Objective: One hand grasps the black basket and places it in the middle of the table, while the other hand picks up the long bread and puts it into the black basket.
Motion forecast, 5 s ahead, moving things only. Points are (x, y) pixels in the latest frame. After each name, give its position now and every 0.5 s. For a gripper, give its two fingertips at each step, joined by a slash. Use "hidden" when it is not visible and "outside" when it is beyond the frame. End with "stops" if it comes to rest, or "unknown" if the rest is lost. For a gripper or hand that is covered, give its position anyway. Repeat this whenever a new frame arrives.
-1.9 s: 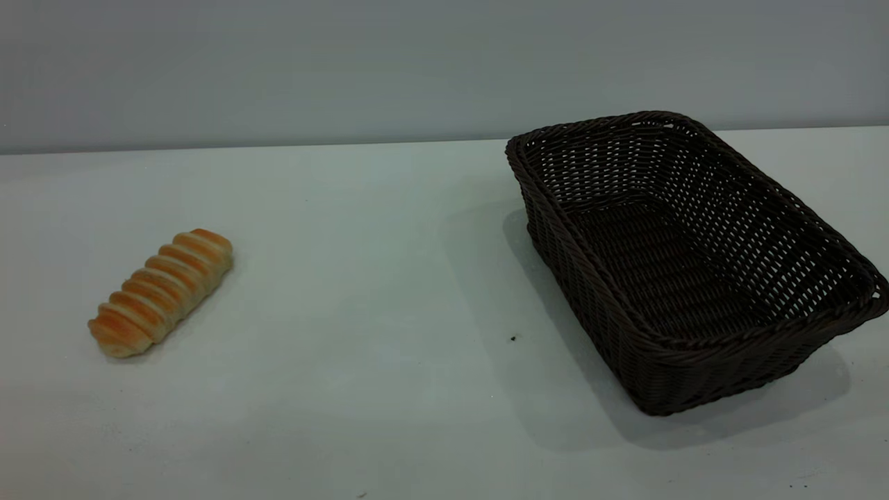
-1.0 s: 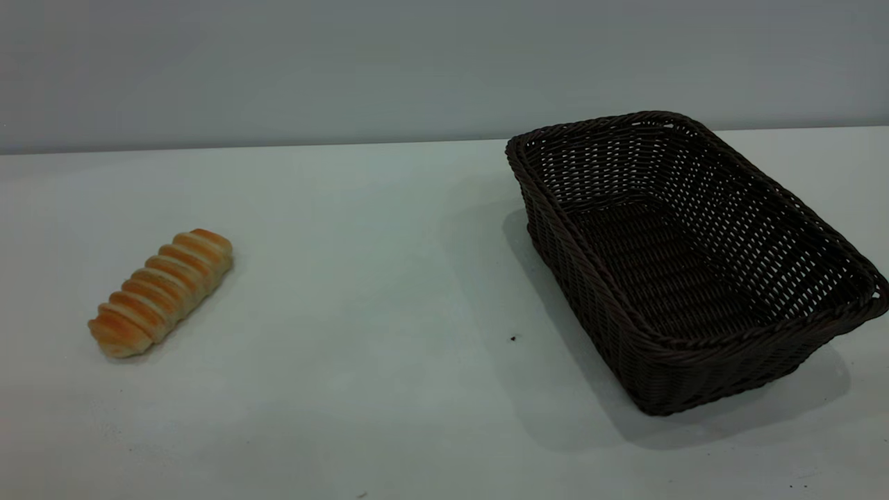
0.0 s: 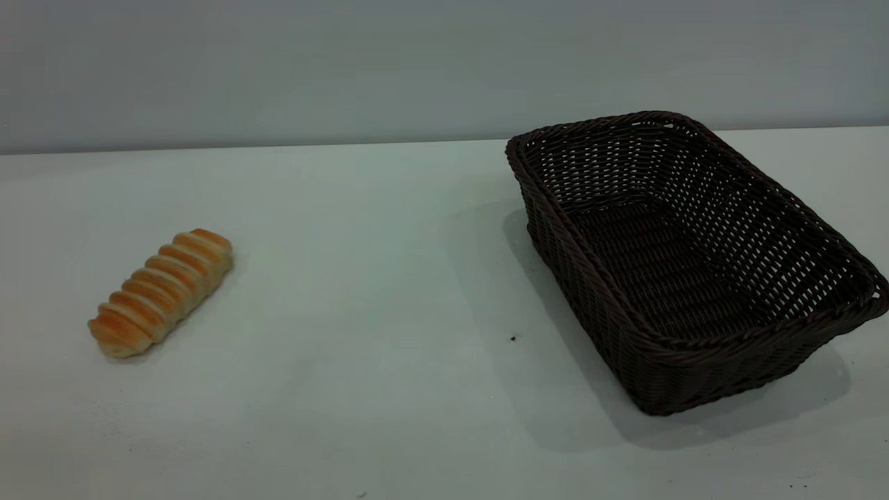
black wicker basket: (690, 261) (690, 261) (690, 261) (690, 261) (690, 261) (690, 261) (690, 261) (690, 261) (685, 262) (669, 265) (583, 253)
robot's right gripper: outside outside outside outside (866, 178)/outside (838, 221)/outside (824, 293)/(888, 337) (810, 294)/(867, 338) (798, 345)/(841, 383) (808, 346)/(822, 358) (750, 245)/(764, 252)

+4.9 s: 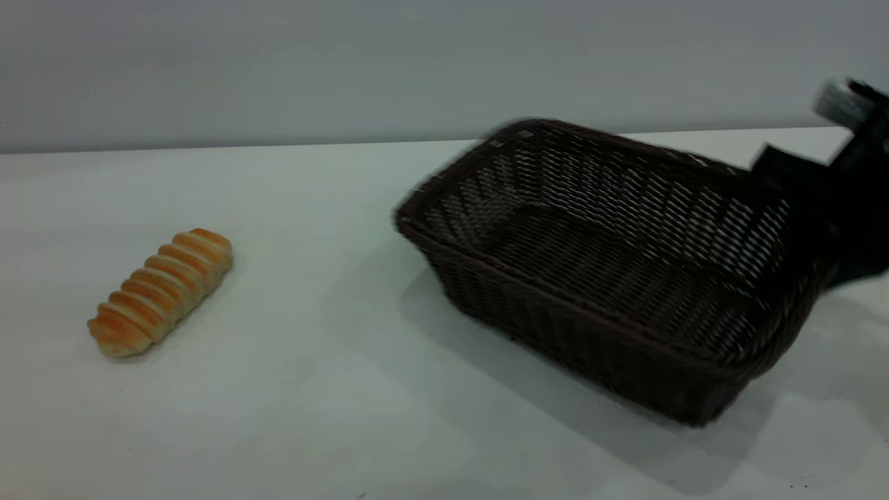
black wicker basket: (618, 268) (477, 210) (444, 260) (412, 310) (406, 319) stops
robot's left gripper: outside outside outside outside outside outside outside outside outside/(36, 169) (87, 236)/(132, 252) (140, 286)/(178, 302)
robot's right gripper: (774, 283)/(789, 291) (641, 208)/(654, 213) (571, 268)/(584, 271) (570, 256)/(608, 264) (712, 138)/(751, 144) (825, 0)/outside outside outside outside outside outside

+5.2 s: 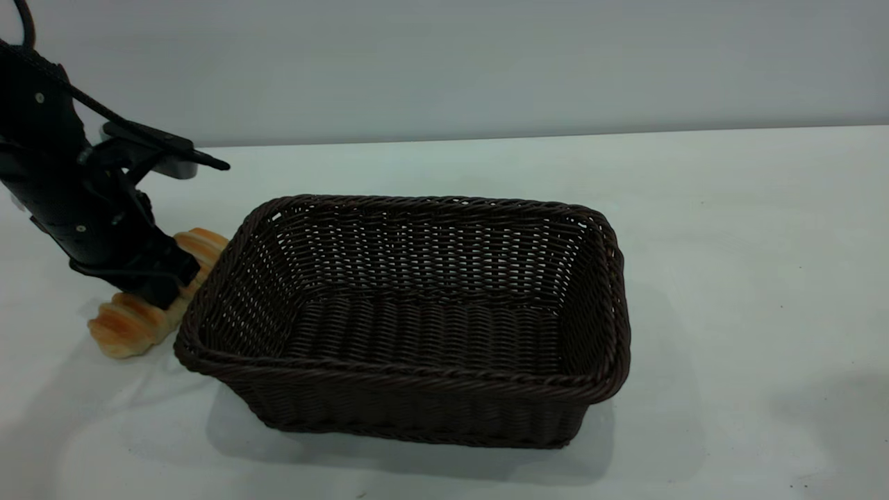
long ridged bread: (161, 292) (140, 173) (281, 203) (315, 270) (344, 326) stops
robot's left gripper: (148, 291)/(172, 301) (132, 165)/(136, 167) (264, 191)/(268, 194) (308, 191)/(332, 208) outside outside outside outside outside outside outside

